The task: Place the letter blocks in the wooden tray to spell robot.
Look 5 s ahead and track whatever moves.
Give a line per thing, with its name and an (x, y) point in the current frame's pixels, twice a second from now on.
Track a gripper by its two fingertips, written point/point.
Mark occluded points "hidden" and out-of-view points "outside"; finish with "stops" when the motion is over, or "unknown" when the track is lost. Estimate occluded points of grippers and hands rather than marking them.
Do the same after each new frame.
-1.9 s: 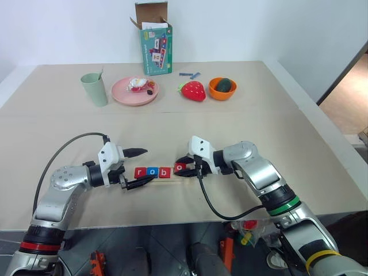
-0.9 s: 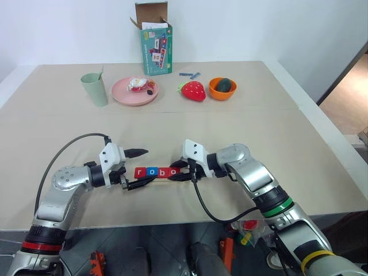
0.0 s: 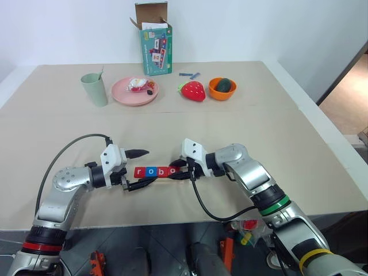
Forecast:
blue letter t block: hidden hidden (244, 164) (244, 164) (241, 164) (228, 163) (217, 165) (211, 167) (209, 167) (208, 166) (206, 166)
left gripper: (149, 152)/(158, 177) (159, 156)/(165, 183) (169, 160)/(172, 190) (179, 161)/(181, 192) (179, 160)/(182, 190) (177, 161)/(180, 191) (175, 162)/(178, 191) (174, 162)/(177, 191) (174, 161)/(177, 190) stops
right gripper: (169, 165)/(167, 177) (199, 148)/(188, 159) (228, 130)/(209, 141) (248, 145)/(228, 149) (246, 159)/(230, 162) (232, 158)/(221, 162) (219, 159)/(210, 164) (212, 159)/(204, 165) (209, 158)/(203, 167) (208, 156)/(204, 170) (207, 153)/(204, 173)

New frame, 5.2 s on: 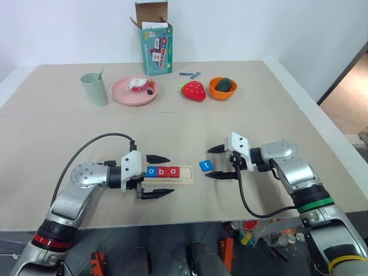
blue letter t block: (206, 166) (206, 166) (206, 166) (207, 165) (205, 160) (199, 157) (191, 163) (184, 170) stops
left gripper: (171, 160)/(175, 190) (168, 161)/(173, 190) (168, 161)/(173, 190) (168, 162)/(172, 191) (162, 158)/(168, 186) (154, 153)/(163, 179) (152, 154)/(161, 179) (151, 155)/(159, 180) (152, 154)/(160, 180) (153, 155)/(161, 180) (154, 157)/(161, 182)
right gripper: (206, 152)/(205, 175) (205, 154)/(204, 177) (202, 155)/(201, 177) (203, 159)/(202, 171) (201, 154)/(199, 166) (195, 150)/(191, 161) (188, 157)/(184, 168) (180, 163)/(177, 175) stops

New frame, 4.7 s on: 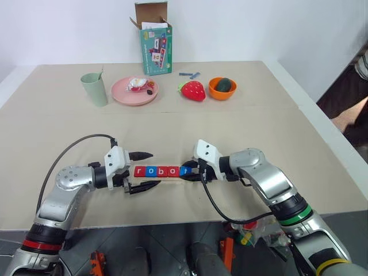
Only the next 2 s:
right gripper: (182, 165)/(179, 177) (179, 164)/(177, 175) (179, 164)/(177, 175) (180, 152)/(176, 169) (181, 141)/(175, 163)

